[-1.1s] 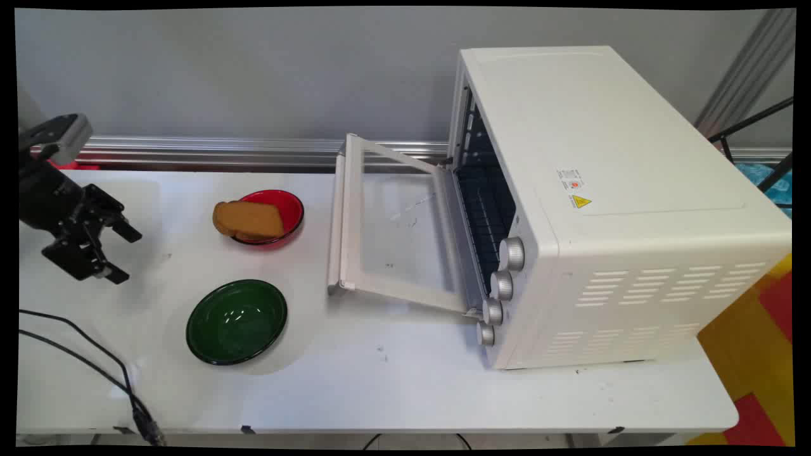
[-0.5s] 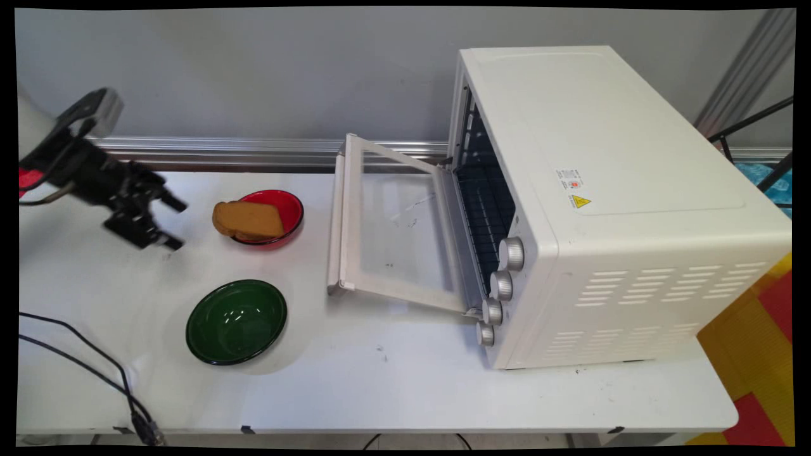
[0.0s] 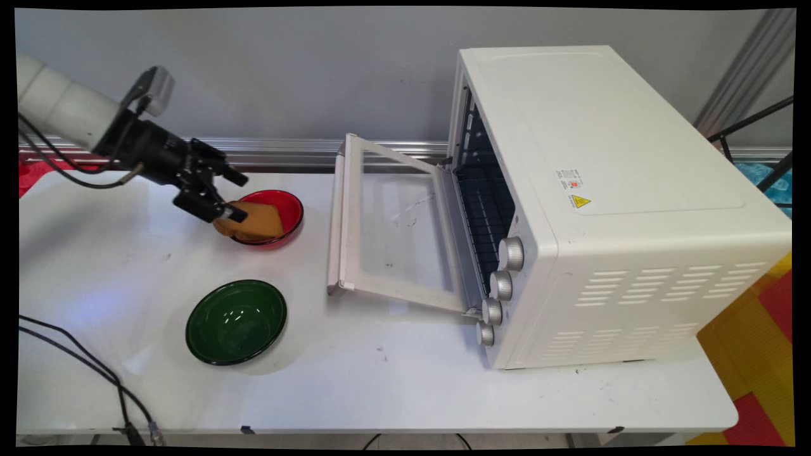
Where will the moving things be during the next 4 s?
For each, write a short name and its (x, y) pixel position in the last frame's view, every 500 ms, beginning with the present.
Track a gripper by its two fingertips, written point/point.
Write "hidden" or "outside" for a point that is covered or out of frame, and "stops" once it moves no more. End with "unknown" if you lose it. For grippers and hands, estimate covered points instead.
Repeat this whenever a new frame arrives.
white oven door with glass window: (395, 224) (395, 224) (395, 224) (395, 224) (395, 224) (396, 222) (402, 213) (413, 203) (426, 194)
black robot gripper: (245, 217)/(246, 181) (264, 214)/(266, 195) (284, 213)/(285, 208) (305, 222)/(306, 217) (328, 227)/(330, 222) (341, 219)/(342, 213) (354, 203)/(355, 198) (372, 187)/(373, 182) (394, 172)/(394, 167)

